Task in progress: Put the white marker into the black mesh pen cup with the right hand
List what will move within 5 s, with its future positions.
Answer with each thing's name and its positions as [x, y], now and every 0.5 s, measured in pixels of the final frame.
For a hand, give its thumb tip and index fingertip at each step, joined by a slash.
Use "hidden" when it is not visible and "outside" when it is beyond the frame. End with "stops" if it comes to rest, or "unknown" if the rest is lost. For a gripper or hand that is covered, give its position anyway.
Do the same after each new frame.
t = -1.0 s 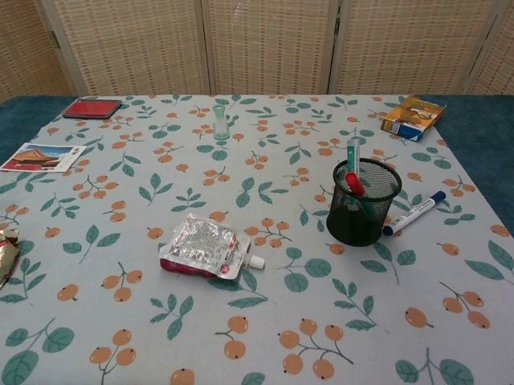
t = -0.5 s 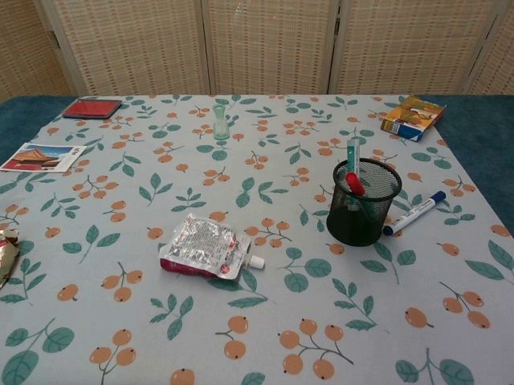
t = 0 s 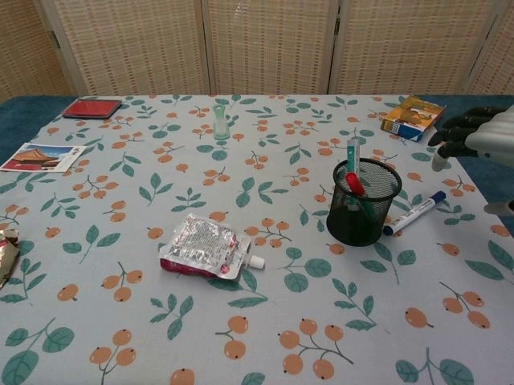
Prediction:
white marker with blue cap: [414, 213] [414, 213] [414, 213] [414, 213] [414, 213] [430, 205] [438, 159] [415, 133] [374, 162] [361, 183] [363, 184]
black mesh pen cup: [362, 202] [362, 202] [362, 202] [362, 202] [362, 202] [362, 202] [362, 202] [362, 202] [367, 202] [374, 203] [374, 203]
right robot hand: [487, 209]/[437, 168] [443, 217]/[413, 190] [430, 220]/[406, 198] [427, 223]/[405, 204] [422, 225]/[404, 208] [432, 211]/[425, 197] [436, 171]/[434, 147] [408, 148]/[413, 115] [379, 166]/[380, 126] [406, 156]/[399, 76] [440, 132]/[441, 18]

